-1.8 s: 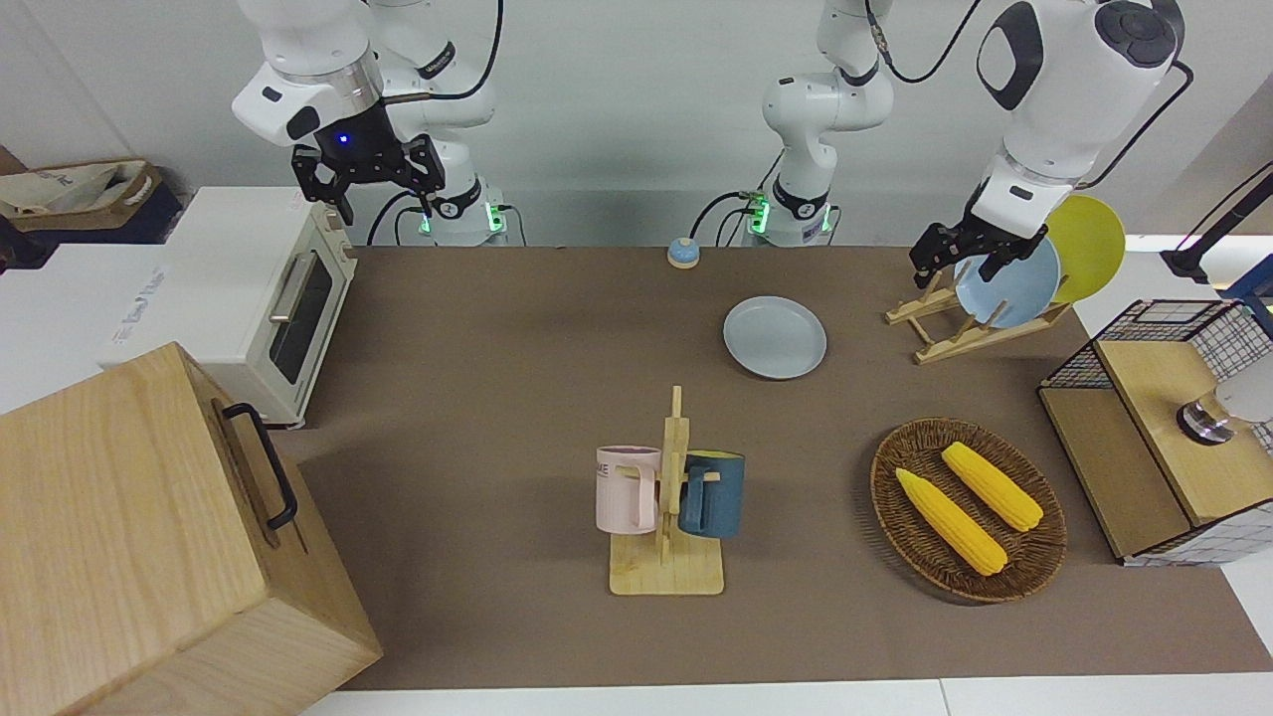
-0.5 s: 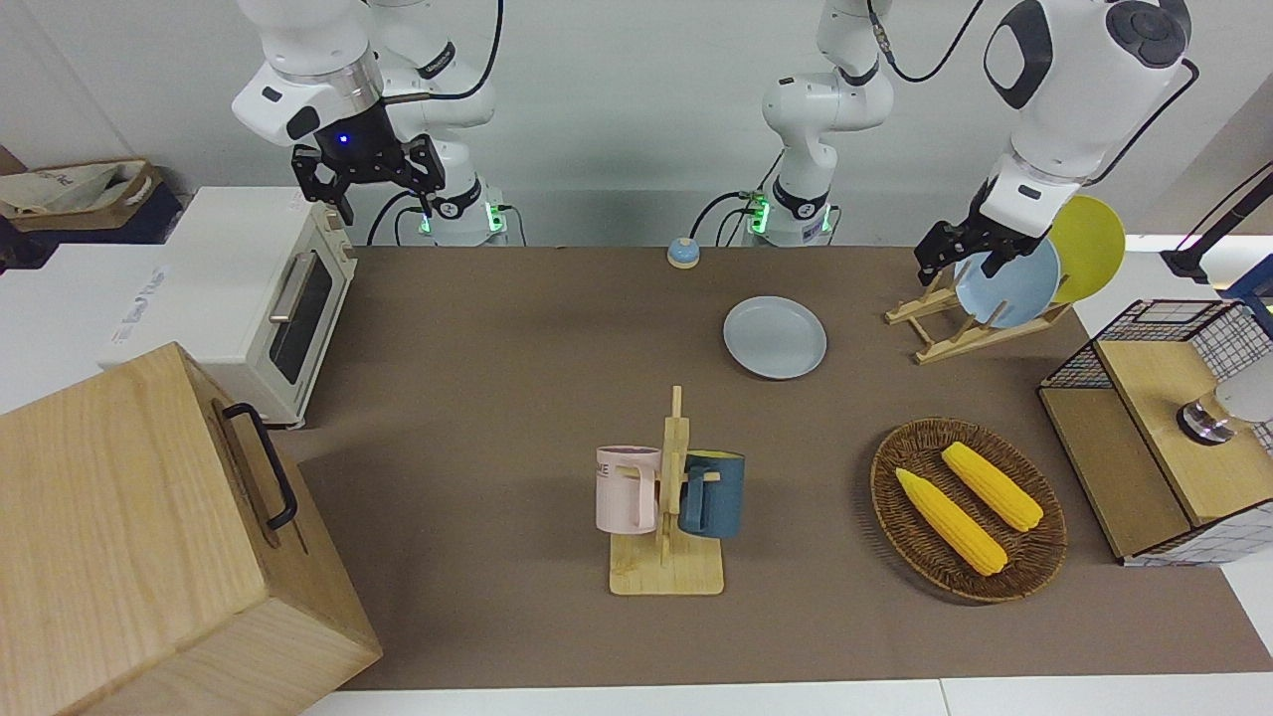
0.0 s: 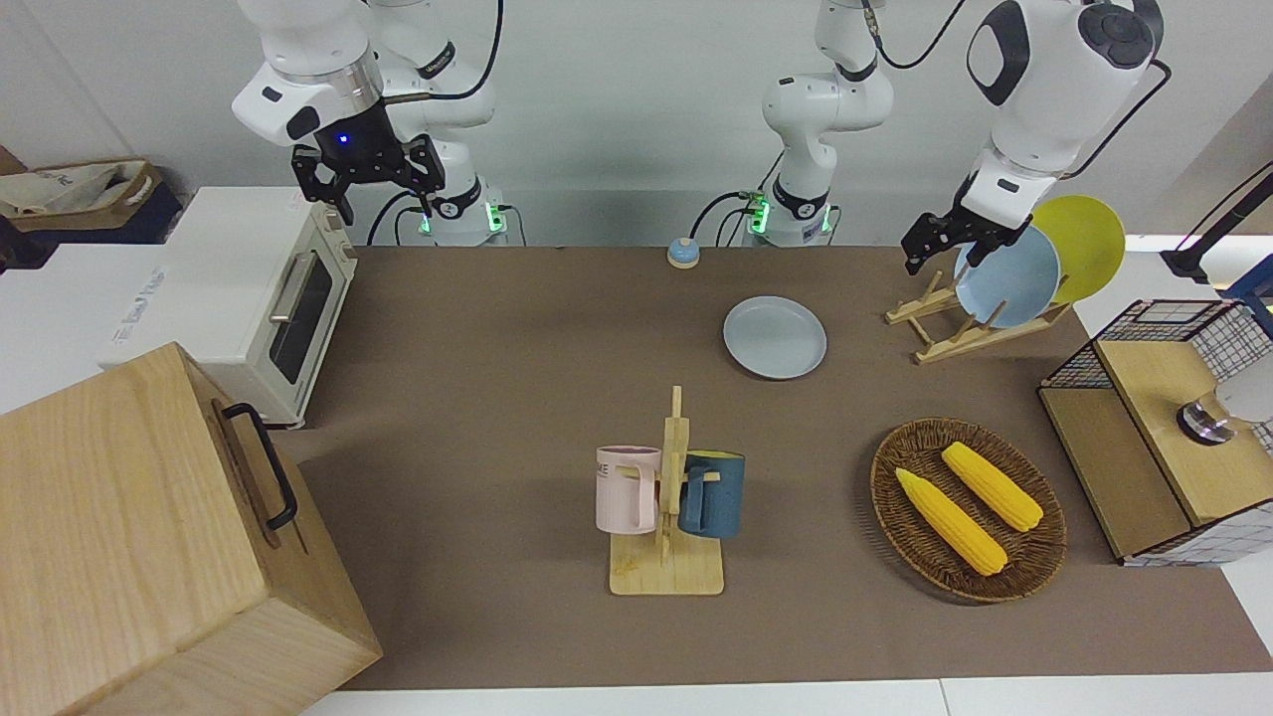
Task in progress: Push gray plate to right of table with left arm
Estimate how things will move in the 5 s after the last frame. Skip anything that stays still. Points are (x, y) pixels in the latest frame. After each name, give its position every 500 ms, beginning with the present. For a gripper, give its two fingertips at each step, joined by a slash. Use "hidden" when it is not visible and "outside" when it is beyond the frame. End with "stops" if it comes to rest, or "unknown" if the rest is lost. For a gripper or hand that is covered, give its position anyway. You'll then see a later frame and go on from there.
gray plate: (774, 336) (774, 336) (774, 336) (774, 336) (774, 336) (774, 336) (774, 336) (774, 336) (774, 336) (770, 339) (734, 345)
robot's left gripper: (913, 270)/(970, 262) (888, 266)/(940, 258) (833, 300)/(880, 290) (822, 315)/(866, 305) (803, 328)/(846, 319) (797, 333)/(839, 324) (810, 337)/(823, 334) (815, 336)/(820, 335) (816, 335)/(819, 335) (816, 335)/(818, 334) (775, 335)/(777, 335)

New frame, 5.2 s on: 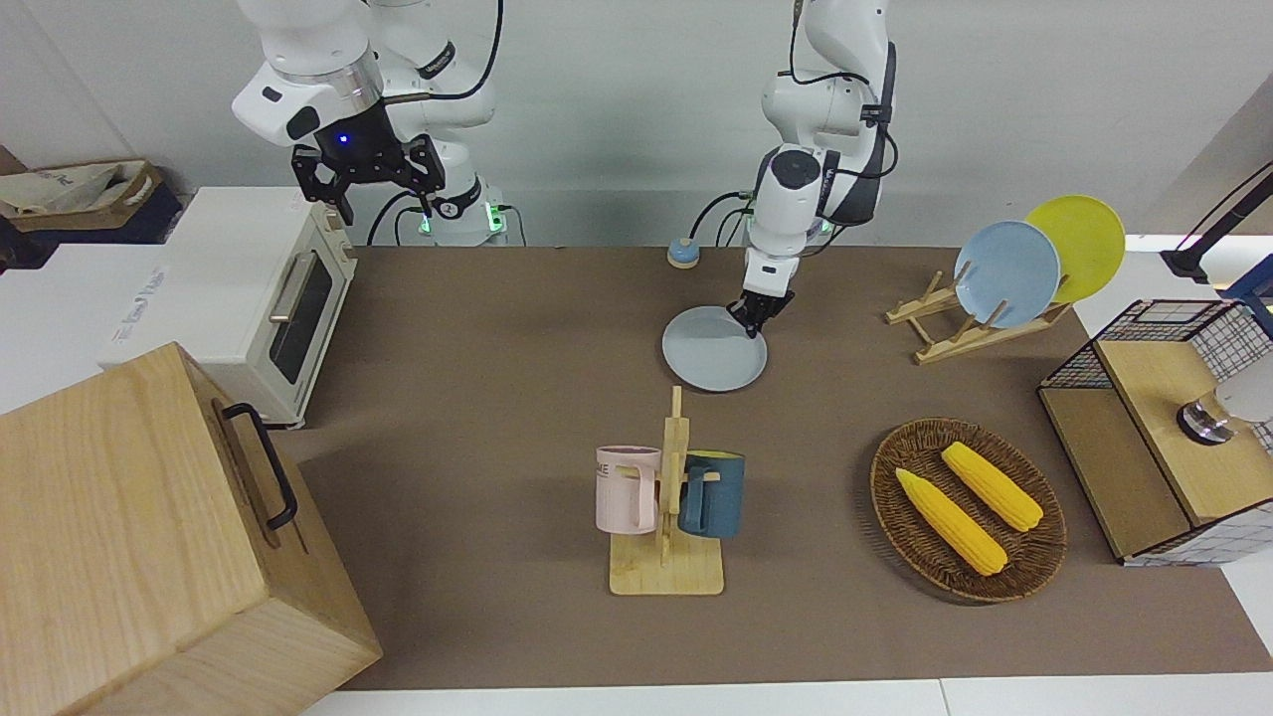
gray plate: (714, 348) (658, 351) (632, 354) (613, 356) (595, 358) stops
robot's left gripper: (749, 335)/(751, 334) (693, 336)/(695, 335) (654, 336)/(656, 335) (634, 338)/(636, 336) (619, 347)/(639, 336) (620, 349)/(660, 329) (659, 332)/(706, 316) (759, 298)/(812, 288) (836, 277)/(893, 271) (875, 253)/(936, 246) (887, 253)/(949, 245)

